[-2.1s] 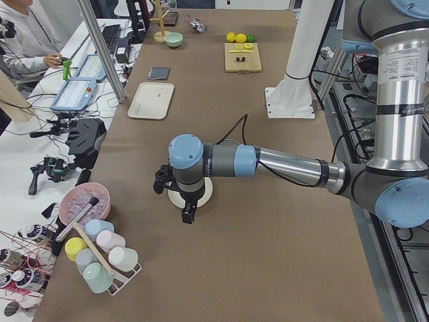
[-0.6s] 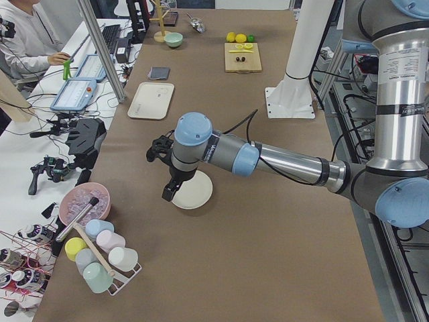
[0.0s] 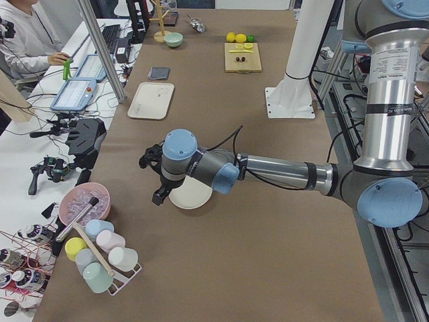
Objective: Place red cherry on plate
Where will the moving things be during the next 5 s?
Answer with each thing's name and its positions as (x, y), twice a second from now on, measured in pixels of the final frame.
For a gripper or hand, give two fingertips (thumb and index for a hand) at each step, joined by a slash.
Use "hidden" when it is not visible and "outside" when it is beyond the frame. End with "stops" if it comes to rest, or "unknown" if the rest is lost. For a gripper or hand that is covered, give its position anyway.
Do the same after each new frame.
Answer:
round cream plate: (190, 190) (190, 190) (192, 192) (193, 194) (193, 185) (194, 173) (203, 143) (212, 113) (217, 100) stops
hand on the right: outside (54, 28)/(55, 34) (77, 29)/(81, 32) (104, 31)/(112, 29) stops
robot's left gripper: (161, 202)/(176, 184) (168, 210)/(180, 193) (175, 217)/(185, 202) (181, 214)/(183, 210) (182, 210)/(182, 210) (182, 188)/(182, 187) (194, 148)/(194, 147) (208, 117)/(208, 117) (216, 110)/(216, 109) (207, 113)/(208, 103) (185, 125)/(191, 111)
robot's right gripper: outside (218, 5)/outside (216, 9)/(216, 3) (216, 9)/(216, 3) (216, 9)/(216, 3) (216, 9)/(216, 3) (216, 9)/(216, 3) (216, 9)/(216, 3) (216, 9)/(216, 3) (216, 11)/(217, 6) (219, 21)/(221, 16)

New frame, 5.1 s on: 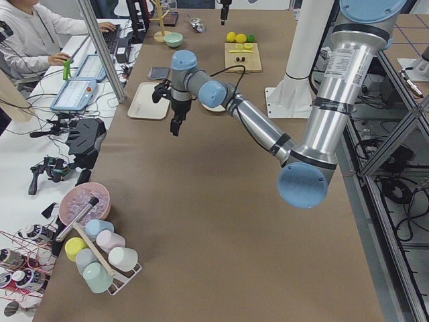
dark red cherry: (238, 59) (238, 59) (238, 59) (238, 59) (238, 59) (238, 59) (238, 59) (236, 59) (234, 63) (231, 69) (225, 79)
dark red cherry: (243, 59) (243, 59) (243, 59) (243, 59) (243, 60) (243, 61) (243, 61) (241, 60) (238, 64) (236, 70) (230, 80)
hand on the right: (107, 30)/(115, 29) (107, 30)/(114, 28) (96, 30)/(101, 30) (58, 32)/(62, 35) outside outside outside outside outside outside outside
robot's left gripper: (176, 136)/(183, 121) (157, 166)/(168, 149) (157, 171)/(168, 154) (158, 172)/(169, 155) (159, 173)/(170, 156) (160, 176)/(171, 159) (162, 178)/(173, 160) (162, 177)/(173, 160) (163, 178)/(174, 161) (164, 180)/(174, 163) (165, 191)/(177, 174)
robot's right gripper: (221, 25)/(224, 20) (228, 41)/(230, 35) (237, 54)/(238, 46) (242, 59)/(242, 52) (243, 62)/(243, 56) (242, 61)/(242, 56) (241, 63)/(240, 59) (239, 61)/(239, 59) (236, 62)/(236, 60) (233, 70)/(233, 68) (225, 84)/(225, 82)

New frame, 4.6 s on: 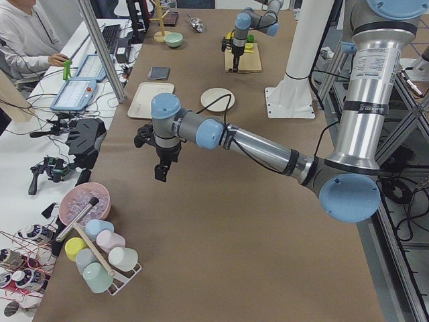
dark red cherry: (231, 70) (224, 80) (217, 91) (211, 100) stops
dark red cherry: (235, 71) (229, 82) (222, 93) (217, 102) stops
robot's left gripper: (164, 181)/(174, 163) (166, 194)/(177, 176) (170, 206)/(180, 188) (179, 212)/(187, 192) (187, 226)/(193, 203) (192, 234)/(200, 209) (195, 237)/(203, 212) stops
robot's right gripper: (232, 72)/(232, 70) (223, 86)/(224, 83) (213, 94)/(216, 89) (210, 88)/(215, 79) (205, 69)/(208, 60) (197, 40)/(198, 32) (205, 10)/(203, 3) outside outside stops

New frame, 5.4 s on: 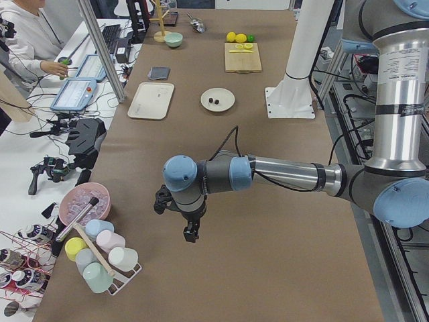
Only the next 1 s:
green-handled reacher tool: (75, 53) (71, 42) (68, 34)
hand on the left: (66, 65)/(68, 69) (57, 51)/(61, 55) (52, 42)/(56, 46)

